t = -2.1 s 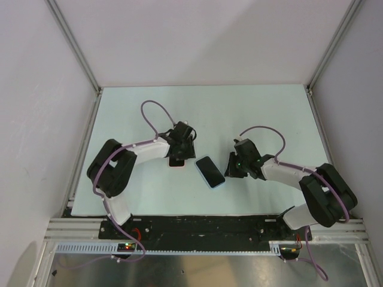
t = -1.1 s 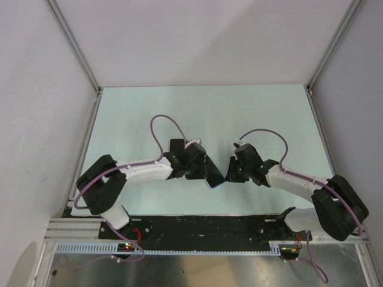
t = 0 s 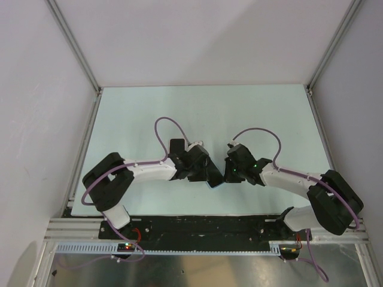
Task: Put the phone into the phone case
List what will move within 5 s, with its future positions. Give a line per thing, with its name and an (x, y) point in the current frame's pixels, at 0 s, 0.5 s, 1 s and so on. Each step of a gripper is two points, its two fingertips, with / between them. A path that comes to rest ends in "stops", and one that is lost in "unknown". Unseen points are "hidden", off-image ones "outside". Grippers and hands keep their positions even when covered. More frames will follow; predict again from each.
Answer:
robot's left gripper: (202, 179)/(209, 179) (204, 180)/(210, 179) (204, 180)/(210, 180) (208, 188)/(214, 188) (208, 189)/(214, 188) (205, 188)/(211, 187) (207, 188)/(213, 187) stops
robot's right gripper: (224, 180)/(225, 180) (224, 180)/(224, 180) (214, 174)/(214, 174) (214, 174)/(215, 173) (218, 174)/(219, 174) stops

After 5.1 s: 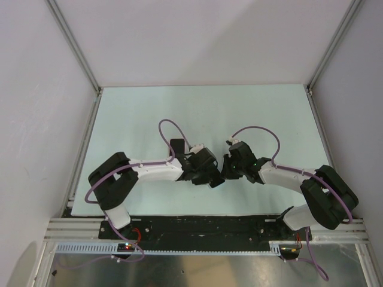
black phone in light blue case: (210, 172) (210, 172) (210, 172) (209, 170) (208, 168) (208, 168) (208, 168) (208, 168) (207, 162) (208, 153) (208, 151)
robot's left gripper: (205, 183)/(207, 183) (198, 171)/(199, 170) (193, 163)/(193, 163) (193, 160)/(194, 160) (187, 160)/(189, 160) (187, 156)/(190, 156) (174, 151)/(179, 150) (169, 152)/(174, 151) (167, 154)/(173, 152) stops
robot's right gripper: (221, 176)/(221, 176) (221, 176)/(221, 176) (221, 175)/(221, 175) (221, 175)/(223, 175) (213, 167)/(219, 166) (206, 166)/(217, 163) (201, 167)/(216, 158) (199, 174)/(213, 163) (202, 165)/(215, 160) (202, 150)/(216, 151) (201, 149)/(219, 151)

